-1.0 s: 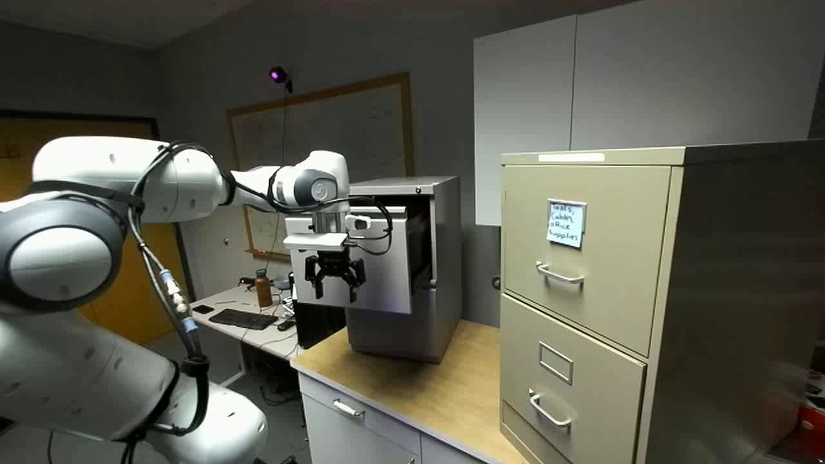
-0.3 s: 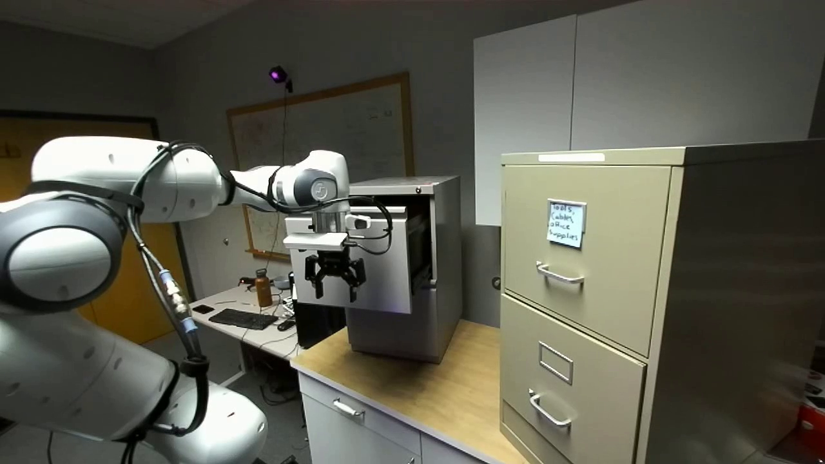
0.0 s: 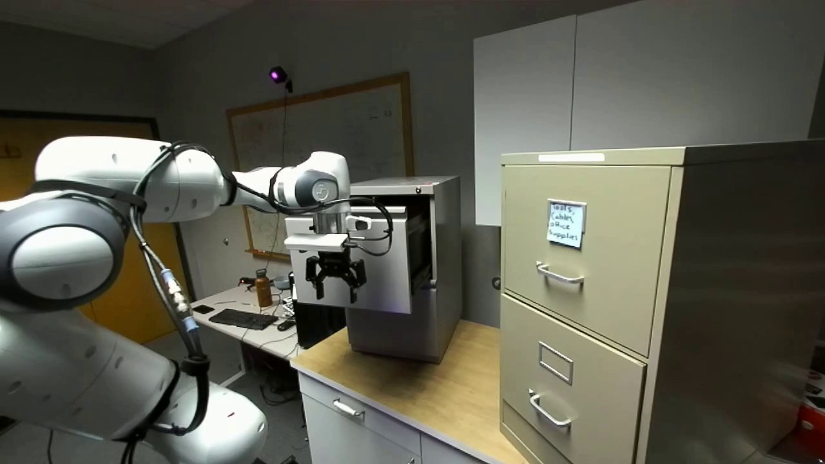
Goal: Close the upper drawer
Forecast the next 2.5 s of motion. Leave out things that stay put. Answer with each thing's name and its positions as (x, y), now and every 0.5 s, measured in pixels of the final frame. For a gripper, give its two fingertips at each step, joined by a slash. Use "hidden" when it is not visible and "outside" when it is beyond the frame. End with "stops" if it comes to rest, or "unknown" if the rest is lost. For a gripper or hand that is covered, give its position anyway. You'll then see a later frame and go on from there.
gray metal cabinet drawer: (356, 258) (356, 258) (356, 258) (359, 255) (367, 250) (377, 244)
gripper: (353, 302)/(323, 298) (360, 292)/(334, 291) (363, 266)/(355, 266) (364, 246)/(363, 246) (373, 235)/(373, 235) (382, 227)/(382, 227)

